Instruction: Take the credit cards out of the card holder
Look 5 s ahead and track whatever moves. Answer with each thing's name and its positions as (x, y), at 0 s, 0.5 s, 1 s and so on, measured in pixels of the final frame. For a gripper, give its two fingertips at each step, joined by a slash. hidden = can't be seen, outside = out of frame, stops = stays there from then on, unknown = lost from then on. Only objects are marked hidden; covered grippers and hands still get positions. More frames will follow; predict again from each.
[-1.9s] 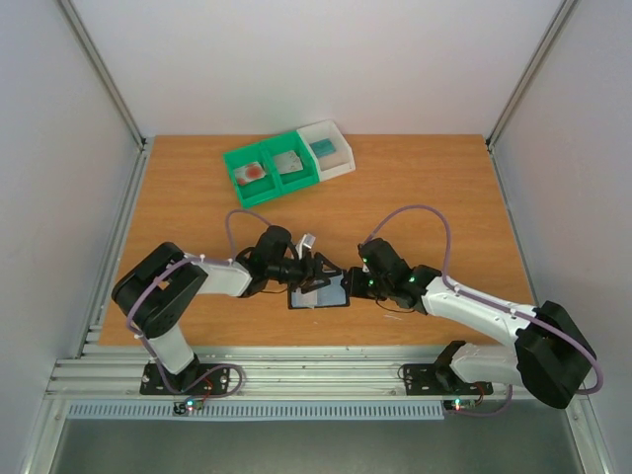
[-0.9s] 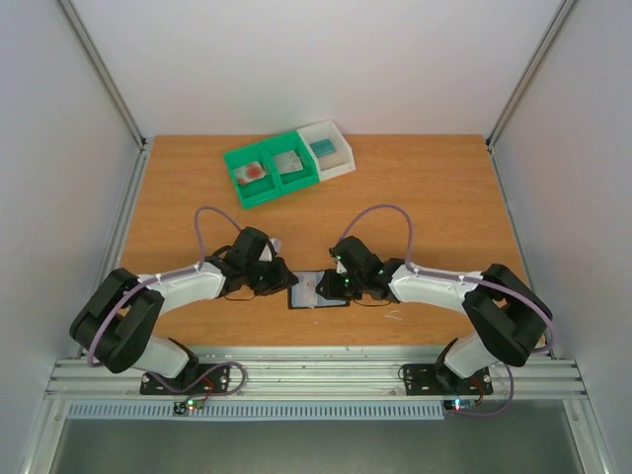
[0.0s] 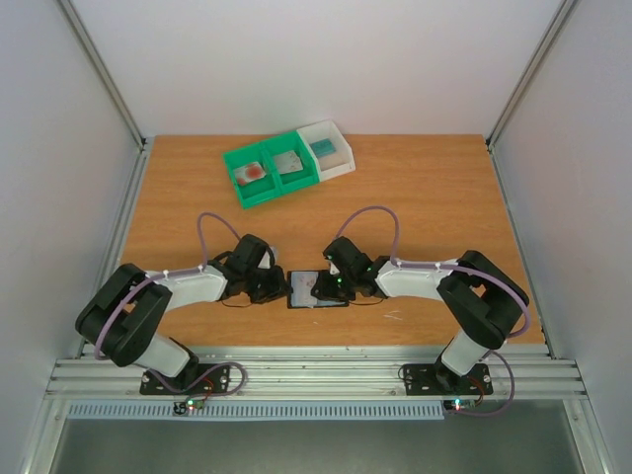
white patterned credit card: (306, 289) (305, 288) (306, 288) (307, 288) (312, 286) (317, 282) (313, 268) (316, 267) (319, 277) (320, 286) (321, 288)
robot's left gripper: (291, 291)/(292, 290) (290, 292)/(291, 292) (290, 292)/(291, 292) (290, 292)/(291, 292) (289, 292)/(291, 291) (286, 286)/(299, 279) (298, 277)/(308, 268) (307, 269)/(307, 269) (311, 279)/(311, 279) (309, 288)/(309, 288) (309, 289)/(310, 289)
robot's right gripper: (312, 293)/(318, 294) (310, 293)/(316, 293) (310, 292)/(312, 292) (313, 290)/(313, 290) (320, 288)/(320, 288) (324, 284)/(324, 284) (320, 269)/(320, 269) (322, 273)/(325, 274) (336, 266)/(343, 267) (334, 277)/(339, 277) (334, 280)/(334, 280)

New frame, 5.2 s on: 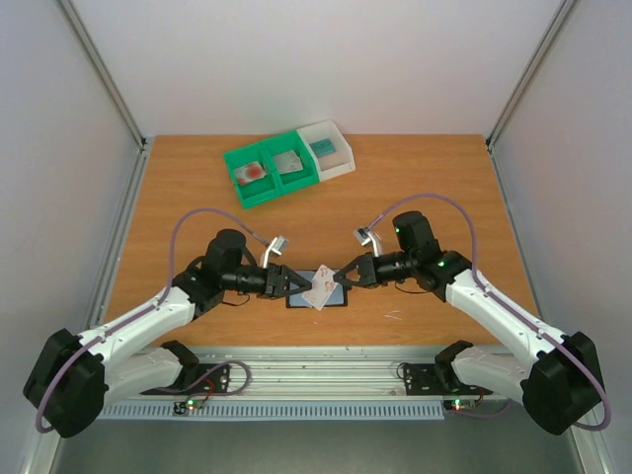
white patterned credit card: (321, 287) (327, 280) (329, 279) (330, 279) (333, 279) (335, 279) (336, 279) (337, 280) (339, 280) (340, 279) (338, 270)
green and white compartment tray: (289, 164) (289, 164) (289, 164) (289, 164) (289, 164) (289, 164) (289, 164) (289, 164) (289, 165) (287, 177) (293, 193)
robot's left gripper: (305, 287)/(311, 286) (251, 246)/(275, 240) (224, 208)/(244, 200) (225, 195)/(242, 187) (232, 193)/(240, 189) (236, 199)/(237, 199) (227, 204)/(240, 197) (227, 184)/(240, 177) (232, 187)/(236, 185) (231, 202)/(234, 200) (237, 222)/(242, 219)
robot's right gripper: (335, 278)/(335, 278) (343, 272)/(343, 272) (344, 273)/(344, 273) (346, 273)/(346, 273) (347, 272)/(347, 272) (350, 273)/(350, 273) (353, 273)/(353, 273) (354, 275)/(354, 275) (354, 275)/(354, 275) (355, 273)/(355, 273) (351, 266)/(351, 266)

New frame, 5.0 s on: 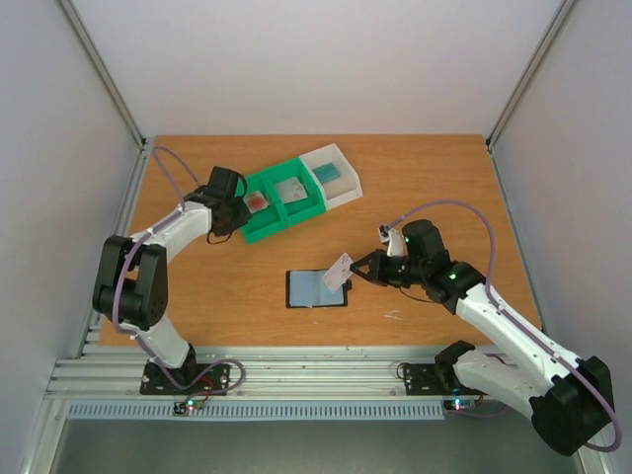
white patterned credit card: (339, 273) (323, 238) (308, 210) (299, 201) stops
robot's left gripper: (237, 221)/(241, 219) (234, 223)/(250, 213) (218, 228)/(251, 213) (217, 241)/(250, 228) (221, 246)/(253, 234) (231, 252)/(258, 242) (261, 267)/(285, 257) (282, 276)/(299, 266) (287, 280)/(303, 271) stops
robot's right gripper: (352, 267)/(352, 267) (334, 222)/(334, 222) (318, 204)/(318, 204) (307, 200)/(309, 200) (307, 199)/(315, 202) (318, 201)/(326, 203) (334, 250)/(344, 252) (339, 281)/(350, 282) (340, 289)/(350, 290) stops

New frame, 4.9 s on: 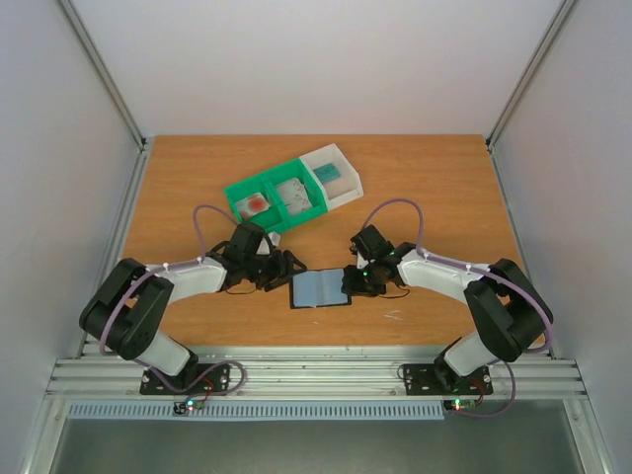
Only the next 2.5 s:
robot's left gripper: (290, 279)/(306, 269) (295, 282)/(306, 275) (319, 277)/(319, 277) (319, 279)/(324, 276) (289, 278)/(310, 271) (252, 247)/(288, 242)
robot's right gripper: (342, 290)/(352, 291) (342, 293)/(350, 294) (341, 294)/(348, 294) (342, 294)/(348, 294) (345, 286)/(357, 286) (356, 252)/(391, 252)

